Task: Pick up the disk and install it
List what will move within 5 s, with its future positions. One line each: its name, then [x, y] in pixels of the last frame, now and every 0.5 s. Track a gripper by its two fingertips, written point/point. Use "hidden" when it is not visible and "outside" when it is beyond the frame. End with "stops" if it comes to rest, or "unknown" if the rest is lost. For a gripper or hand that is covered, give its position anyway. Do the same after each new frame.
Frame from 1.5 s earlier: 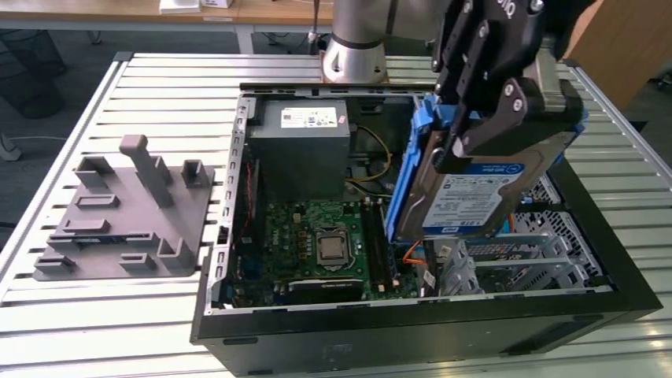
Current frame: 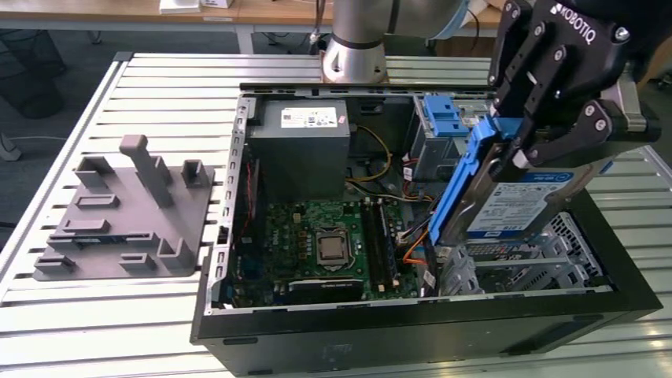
hard disk in blue caddy: [517, 184] [522, 185] [527, 185] [532, 186] [537, 188] [541, 190] [546, 192] [550, 194] [552, 196] [552, 197] [550, 202]
gripper: [492, 150]/[503, 175] [506, 152]/[518, 177] [511, 153]/[523, 178] [511, 153]/[523, 178] [516, 154]/[529, 179] [526, 156]/[539, 181] [529, 159]/[542, 184] [533, 162]/[546, 187] [536, 164]/[549, 188] [536, 166]/[549, 190] [534, 171]/[547, 196]

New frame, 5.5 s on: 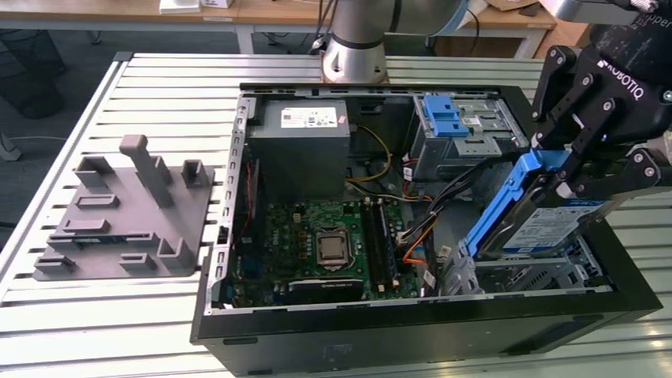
hard disk in blue caddy: [548, 206] [548, 206] [542, 214] [527, 234] [512, 254] [500, 270] stops
gripper: [531, 176]/[544, 200] [531, 176]/[544, 201] [531, 176]/[544, 201] [528, 173]/[546, 206] [524, 177]/[542, 214] [522, 190]/[533, 214] [522, 206]/[524, 211] [519, 213]/[519, 214] stops

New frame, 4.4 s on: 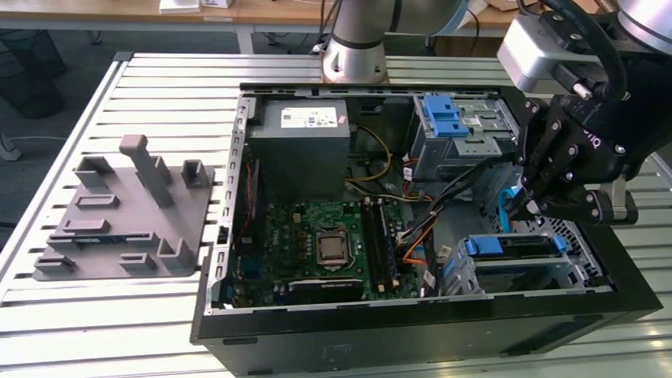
gripper: [518, 214]/[518, 215] [518, 214]/[518, 215] [520, 215]/[520, 216] [521, 218]/[521, 218] [517, 221]/[517, 222] [511, 227]/[512, 227] [511, 227]/[511, 228] [508, 231]/[508, 231] stops

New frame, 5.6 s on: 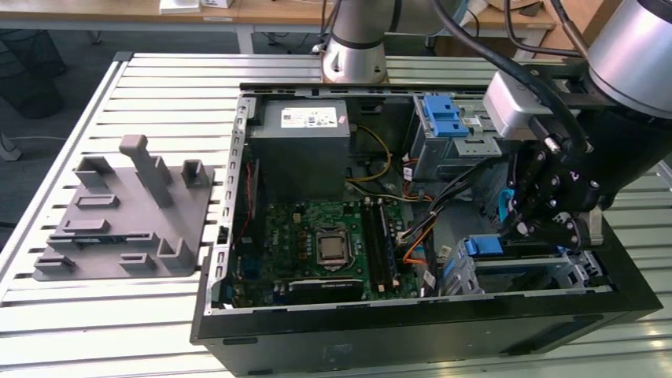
gripper: [513, 233]/[513, 234] [527, 232]/[527, 233] [540, 230]/[540, 231] [548, 225]/[548, 225] [543, 214]/[544, 215] [541, 208]/[541, 209] [540, 207]/[540, 207] [539, 205]/[540, 206] [537, 200]/[540, 206] [535, 196]/[541, 209] [533, 198]/[541, 214]

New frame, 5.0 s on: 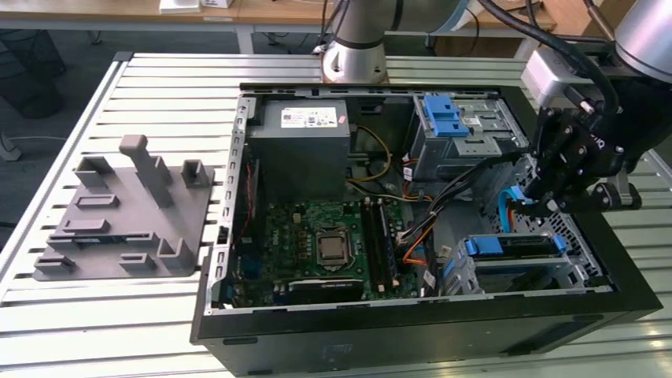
gripper: [533, 198]/[541, 214] [533, 201]/[540, 216] [536, 207]/[538, 212] [539, 211]/[542, 216] [542, 218]/[545, 224] [540, 223]/[542, 228] [538, 227]/[540, 232] stops

